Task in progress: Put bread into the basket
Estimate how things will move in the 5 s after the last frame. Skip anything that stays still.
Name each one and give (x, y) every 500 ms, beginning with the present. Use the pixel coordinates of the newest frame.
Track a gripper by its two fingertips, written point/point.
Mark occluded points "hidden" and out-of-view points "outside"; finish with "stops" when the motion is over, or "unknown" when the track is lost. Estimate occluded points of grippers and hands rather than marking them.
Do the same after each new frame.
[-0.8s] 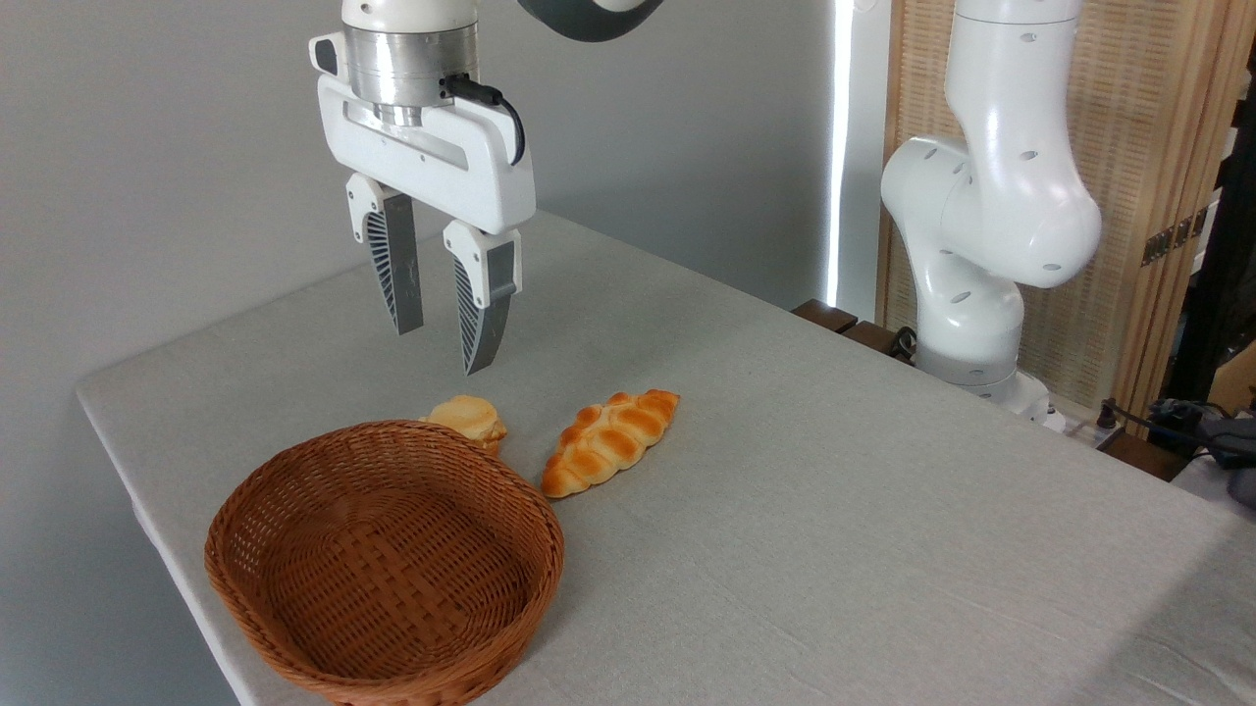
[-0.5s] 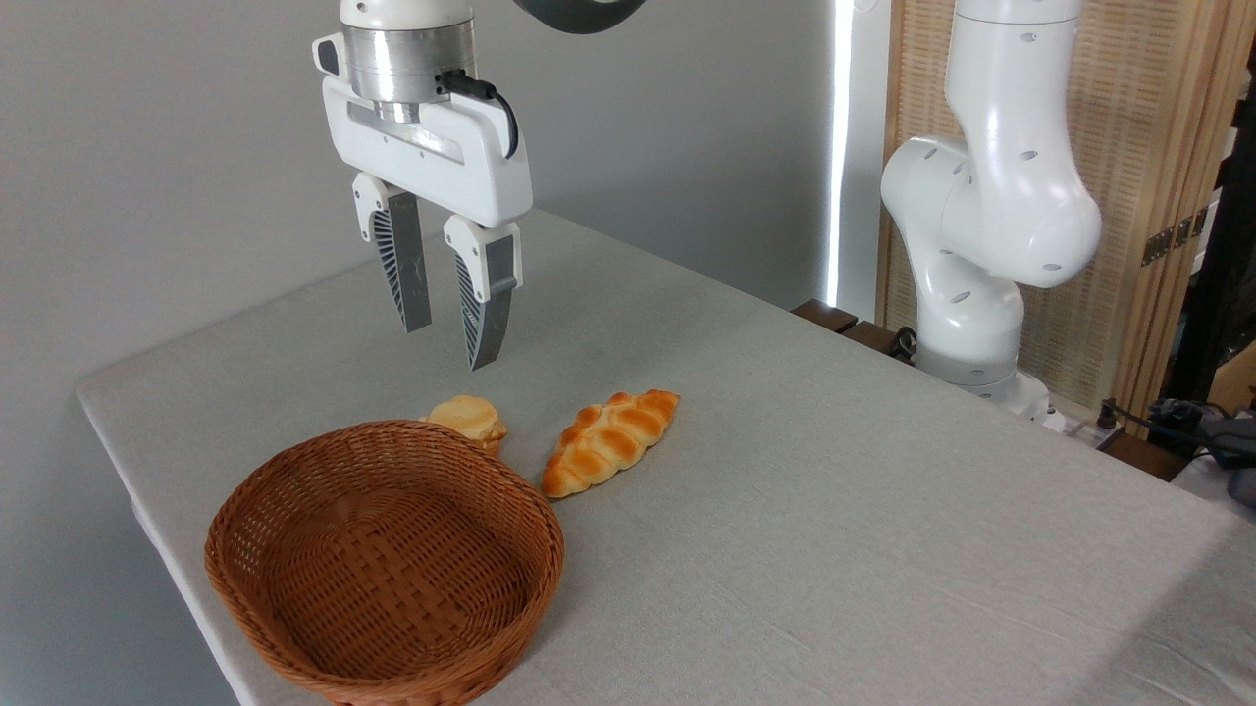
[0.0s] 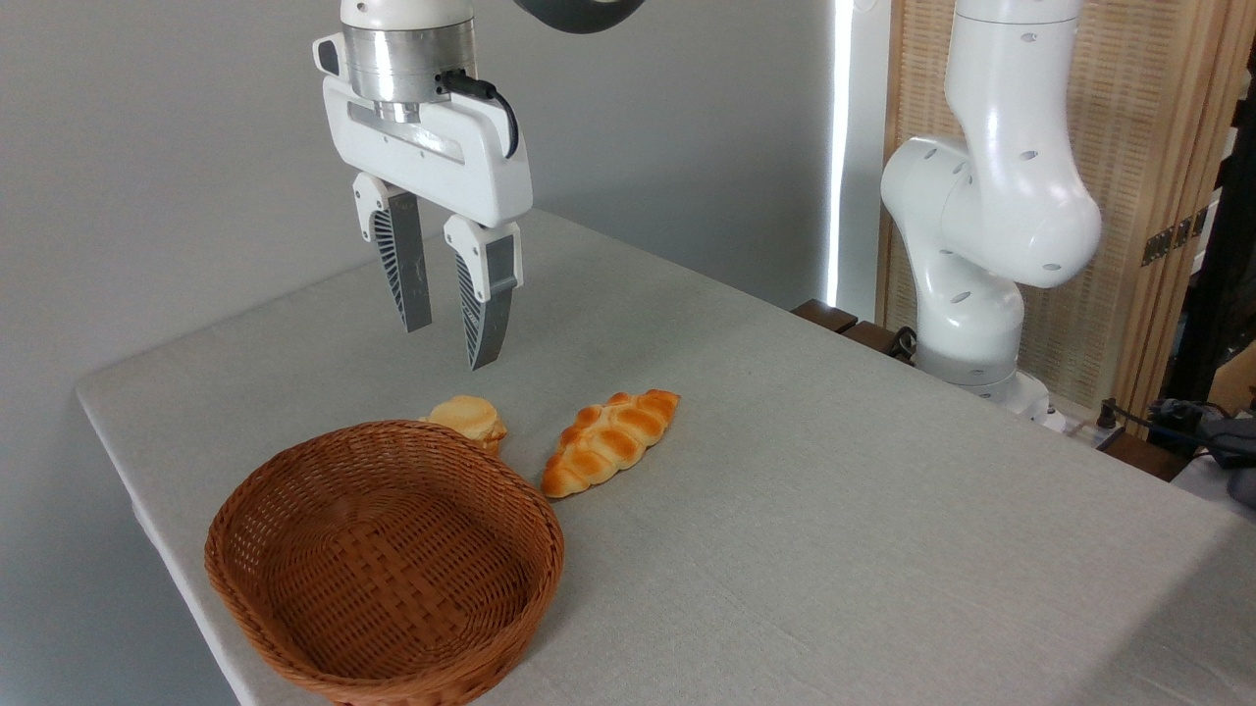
robot gripper: (418, 328)/(483, 365) (424, 326)/(489, 363) (422, 319)/(482, 355) (433, 336)/(491, 371) (446, 358)/(503, 393) (459, 380)/(516, 416) (453, 384)/(511, 418) (440, 391)/(499, 428) (436, 398)/(493, 435) (440, 404)/(494, 439) (442, 408)/(496, 443)

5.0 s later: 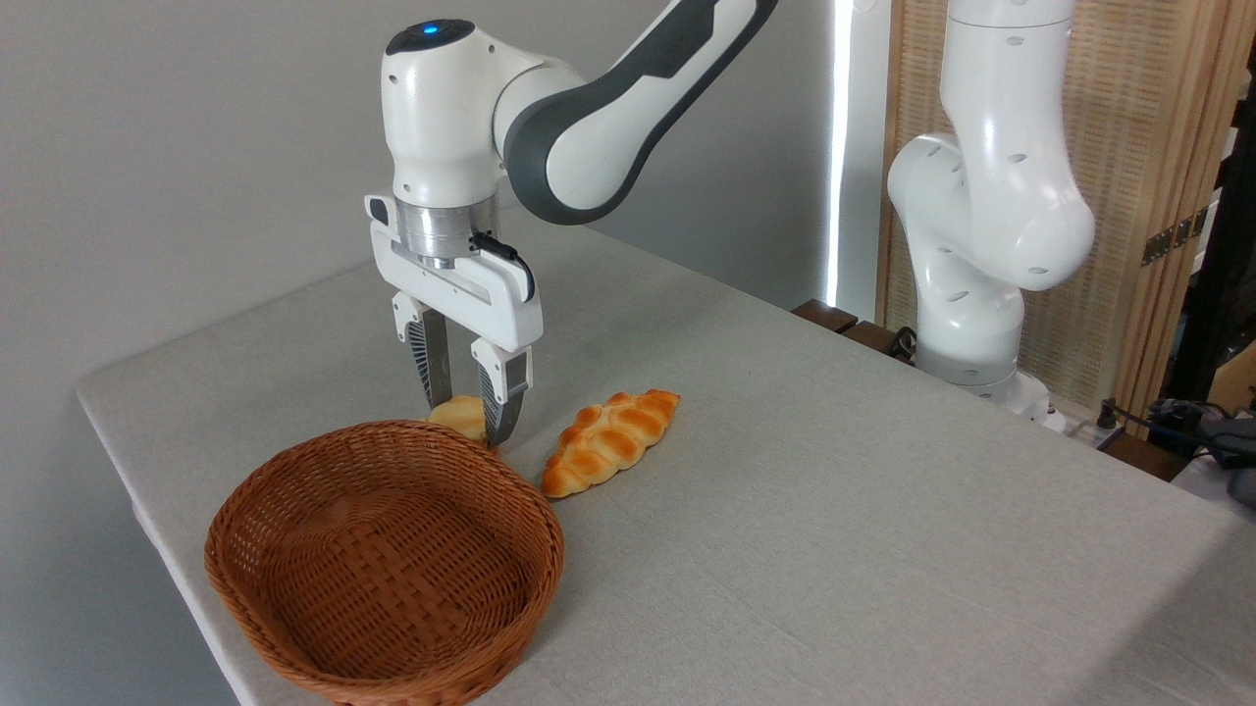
round golden bread roll: (465, 429) (465, 429) (461, 429) (458, 400) (455, 371) (410, 356) (370, 354) (356, 396) (353, 443) (375, 608) (381, 620)
robot gripper: (442, 408)/(496, 443) (442, 408)/(496, 443) (453, 414)/(485, 433) (460, 383)/(489, 402) (467, 353)/(493, 371) (423, 339)/(453, 358) (386, 336)/(419, 356) (372, 376)/(406, 398) (355, 396)/(404, 428) (345, 386)/(406, 428) (387, 357)/(442, 396)

